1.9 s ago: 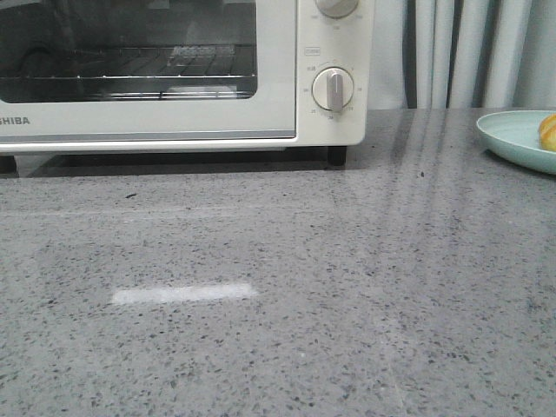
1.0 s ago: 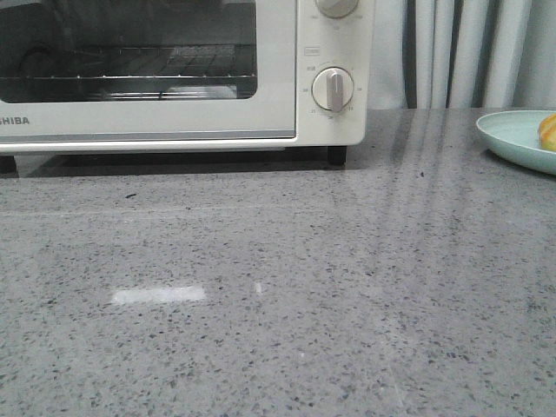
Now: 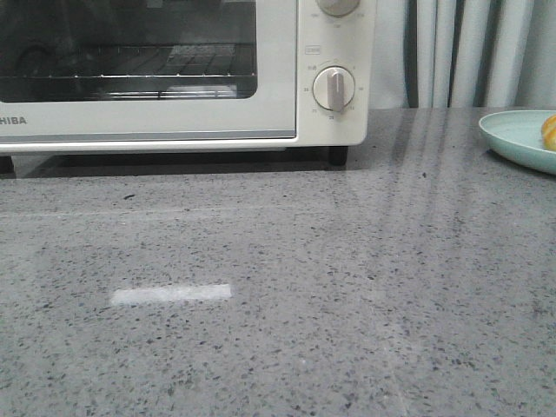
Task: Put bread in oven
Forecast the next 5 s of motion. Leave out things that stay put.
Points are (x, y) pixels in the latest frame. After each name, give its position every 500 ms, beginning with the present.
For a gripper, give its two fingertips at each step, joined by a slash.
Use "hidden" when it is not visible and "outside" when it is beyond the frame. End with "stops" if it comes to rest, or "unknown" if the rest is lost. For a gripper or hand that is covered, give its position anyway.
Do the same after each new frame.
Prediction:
white oven door with glass window: (146, 68) (146, 68) (146, 68) (147, 69) (150, 83) (151, 124) (151, 188) stops
golden croissant: (551, 132) (551, 132) (551, 132) (551, 132) (551, 132) (551, 132) (551, 132) (551, 132) (546, 38) hidden (59, 14)
wire oven rack: (143, 63) (143, 63) (143, 63) (143, 56) hidden (148, 68) (148, 83) stops
left gripper: outside outside outside outside (37, 153)/(28, 181) (39, 179)/(28, 210) outside outside outside outside outside

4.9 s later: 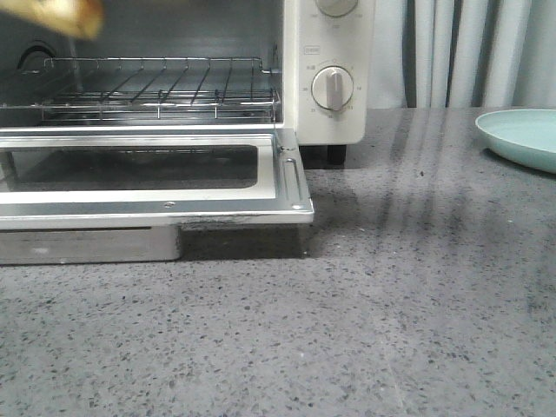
golden croissant: (52, 9) (85, 36) (92, 57) (96, 69) stops
right gripper: outside (109, 57)/(137, 46) (115, 45)/(167, 32) (119, 38)/(185, 23) outside outside outside outside outside outside outside

